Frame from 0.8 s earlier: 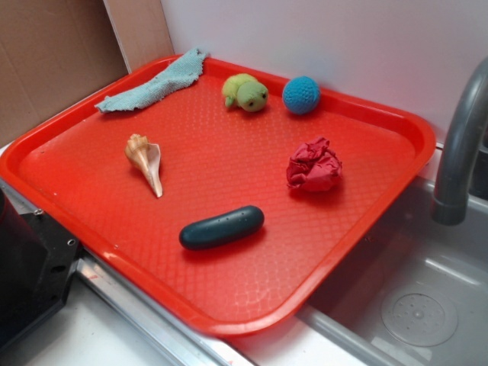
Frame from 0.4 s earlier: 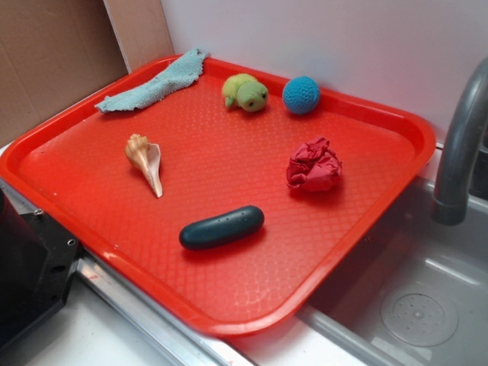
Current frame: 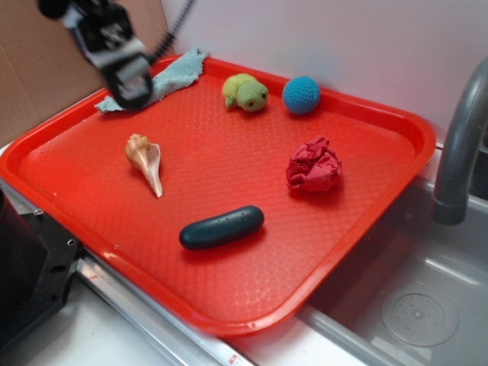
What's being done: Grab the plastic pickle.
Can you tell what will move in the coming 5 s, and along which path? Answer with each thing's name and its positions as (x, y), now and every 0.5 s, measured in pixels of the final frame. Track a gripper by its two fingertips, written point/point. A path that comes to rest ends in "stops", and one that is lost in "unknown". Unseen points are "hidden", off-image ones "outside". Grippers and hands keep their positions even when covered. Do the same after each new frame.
dark green plastic pickle: (222, 227) (222, 227) (222, 227) (222, 227) (222, 228) (231, 240) (247, 259) (259, 274) (259, 274) (259, 274) (246, 270)
robot's right gripper: (124, 79)/(145, 112) (202, 136)/(211, 190) (220, 144)/(228, 198) (237, 197)/(245, 250) (208, 223)/(218, 275) (274, 222)/(285, 260) (233, 208)/(239, 246) (228, 205)/(237, 261) (245, 228)/(275, 274) (266, 240)/(295, 287) (242, 250)/(274, 298)

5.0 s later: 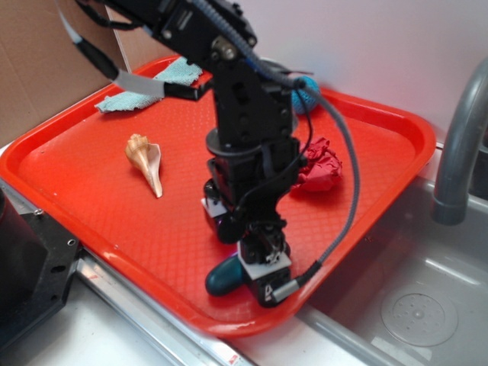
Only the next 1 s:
dark green plastic pickle: (246, 270) (227, 247) (146, 149)
robot's right gripper: (242, 250)/(274, 298) (244, 270)/(270, 306) (173, 175)/(195, 201)

